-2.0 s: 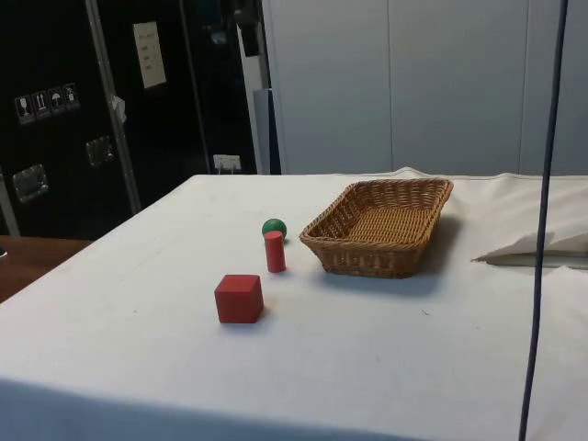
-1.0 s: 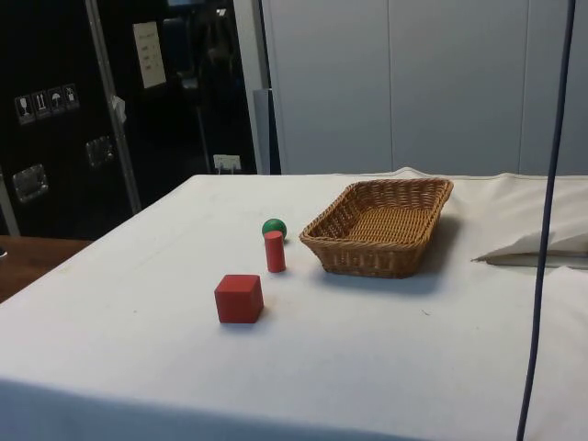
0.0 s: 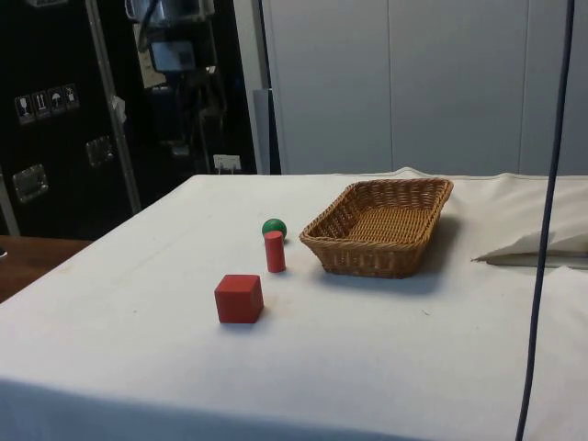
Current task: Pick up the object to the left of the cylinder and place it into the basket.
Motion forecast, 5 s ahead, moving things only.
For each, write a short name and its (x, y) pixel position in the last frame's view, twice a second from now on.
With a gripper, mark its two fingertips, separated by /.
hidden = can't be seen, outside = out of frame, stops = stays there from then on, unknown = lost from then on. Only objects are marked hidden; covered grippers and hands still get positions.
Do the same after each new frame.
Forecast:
red cube: (239, 299) (239, 299) (239, 299) (239, 299) (239, 299) (239, 299) (239, 297) (237, 290) (240, 275) (248, 251) (257, 230)
gripper: (182, 155)/(212, 135) (193, 198)/(218, 172) (203, 235)/(224, 205) (211, 263)/(230, 230) (217, 293)/(234, 256) (225, 313)/(242, 275) (233, 315)/(249, 279) (234, 308)/(244, 282) (237, 291)/(245, 270) (246, 267)/(253, 248) (255, 245)/(261, 228)

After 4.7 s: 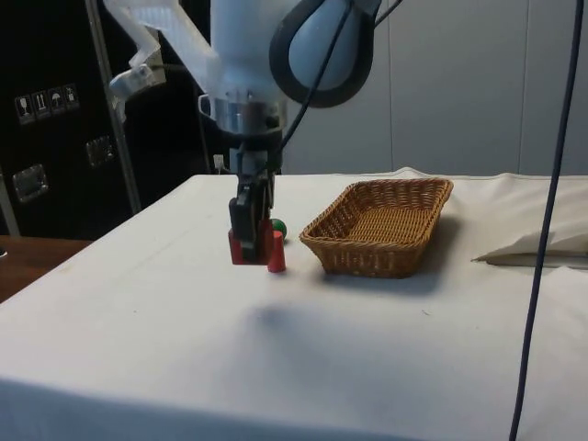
red cube: (251, 242) (260, 223) (270, 204) (279, 185) (295, 183) (310, 187) (329, 191) (354, 189) (366, 189) (371, 194) (377, 207)
gripper: (249, 257)/(255, 239) (258, 238)/(264, 221) (268, 218)/(273, 202) (277, 198)/(282, 184) (294, 197)/(297, 183) (311, 201)/(310, 187) (332, 206)/(328, 191) (358, 203)/(352, 189) (371, 203)/(364, 189) (377, 208)/(369, 195) (387, 222)/(375, 202)

